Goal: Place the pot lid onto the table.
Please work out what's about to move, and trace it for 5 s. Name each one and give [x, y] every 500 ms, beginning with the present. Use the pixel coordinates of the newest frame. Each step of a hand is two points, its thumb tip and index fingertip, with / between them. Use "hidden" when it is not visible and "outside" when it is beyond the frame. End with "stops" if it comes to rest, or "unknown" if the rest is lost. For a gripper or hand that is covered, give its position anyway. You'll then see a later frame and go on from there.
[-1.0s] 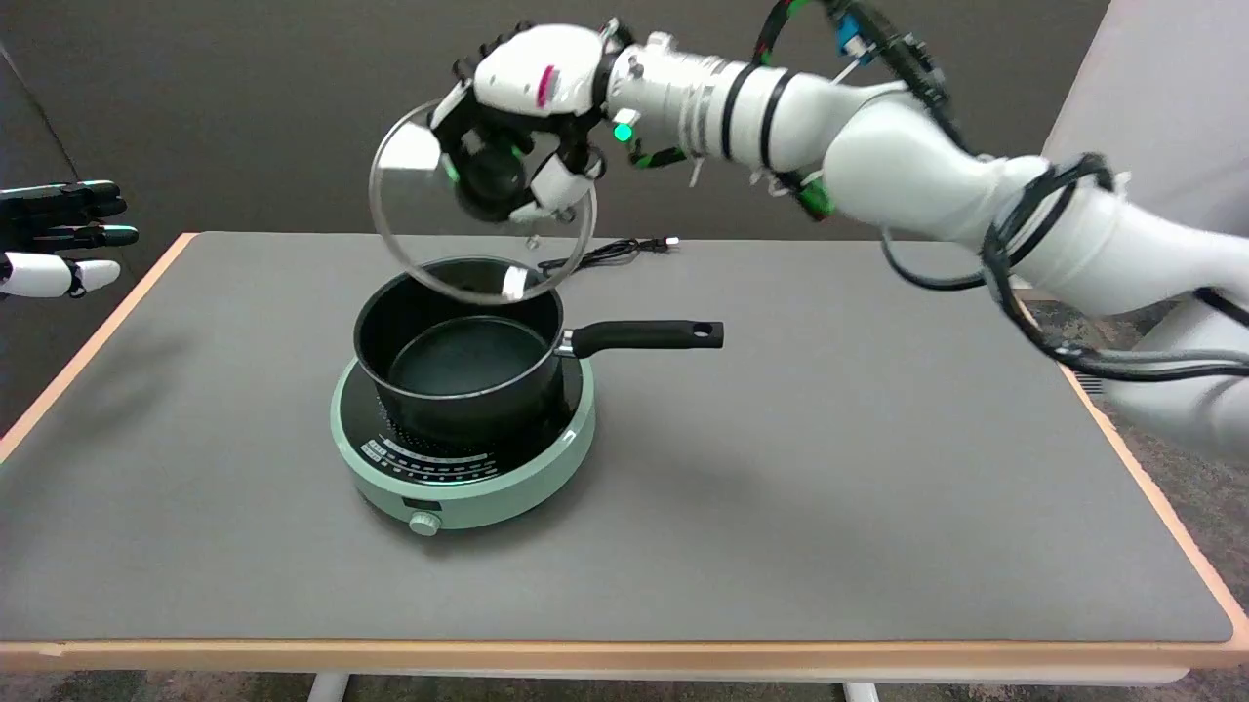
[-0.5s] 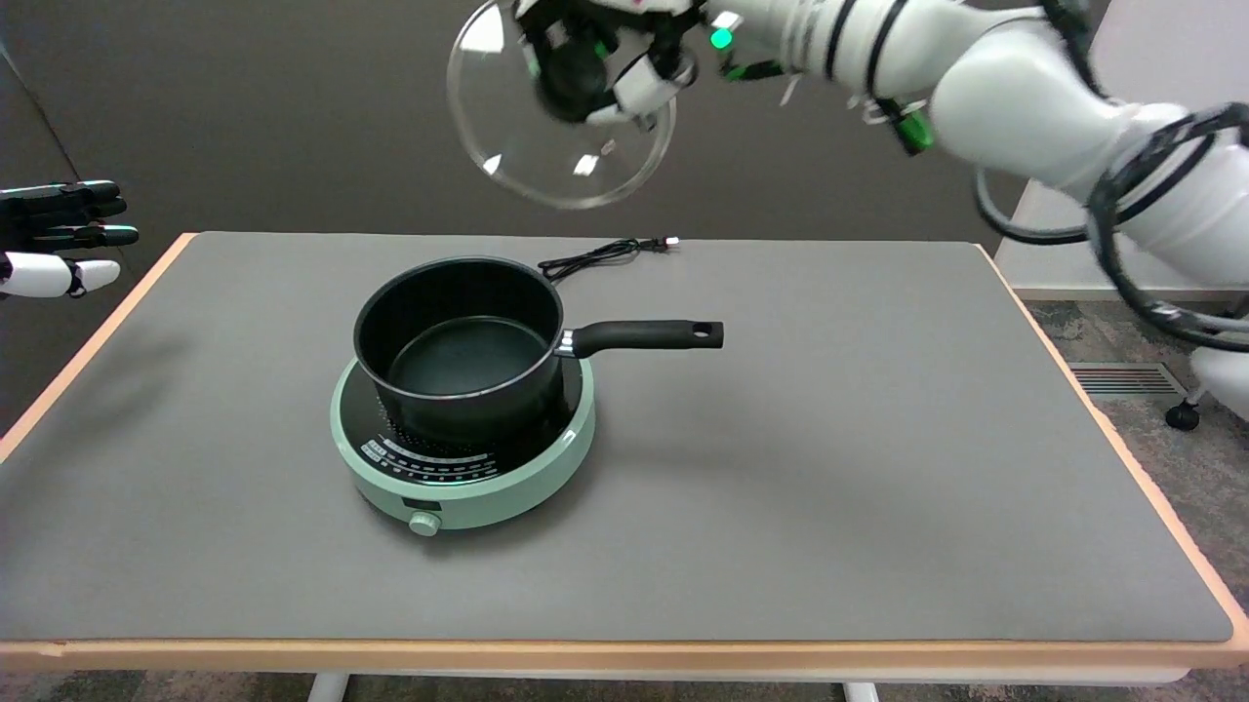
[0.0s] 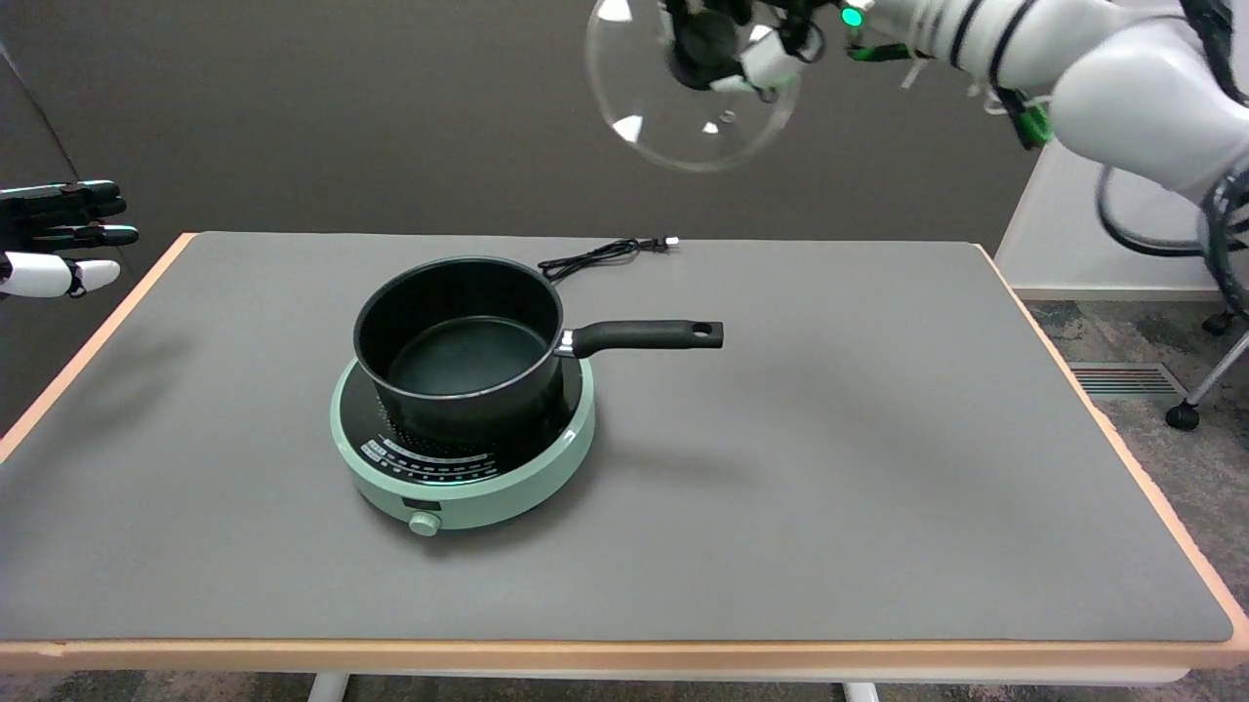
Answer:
glass pot lid with black knob: [693, 68] [806, 148] [853, 223] [870, 294] [868, 344] [870, 360] [863, 349] [828, 336] [809, 331] stops
right robot hand: [716, 86]/[675, 57] [824, 160]/[786, 131] [871, 232]/[833, 207] [888, 299]/[847, 277] [887, 345]/[846, 324] [889, 360]/[848, 339] [882, 351]/[843, 328] [847, 337]/[810, 316] [827, 330]/[792, 311] stops

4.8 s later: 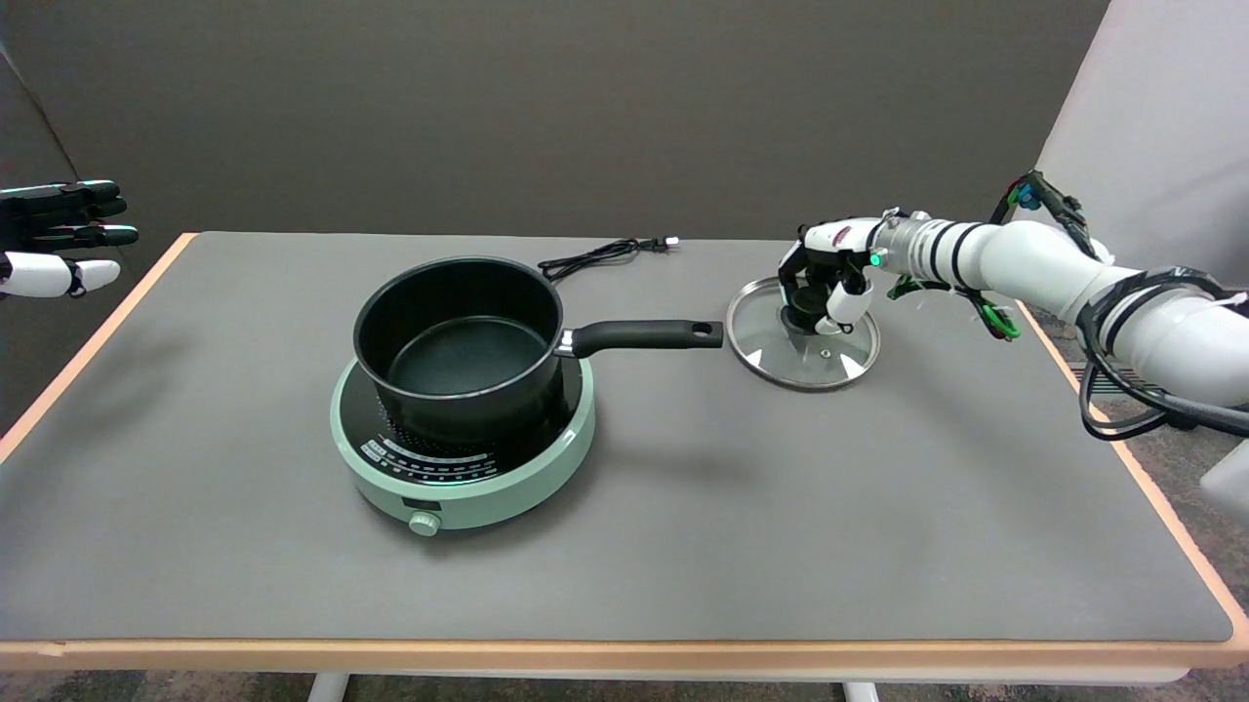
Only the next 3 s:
right robot hand: [822, 328]/[786, 308] [818, 320]/[790, 302] [814, 318]/[781, 252] [836, 306]/[755, 189] [843, 302]/[731, 137] [828, 312]/[708, 101] [813, 322]/[686, 64]

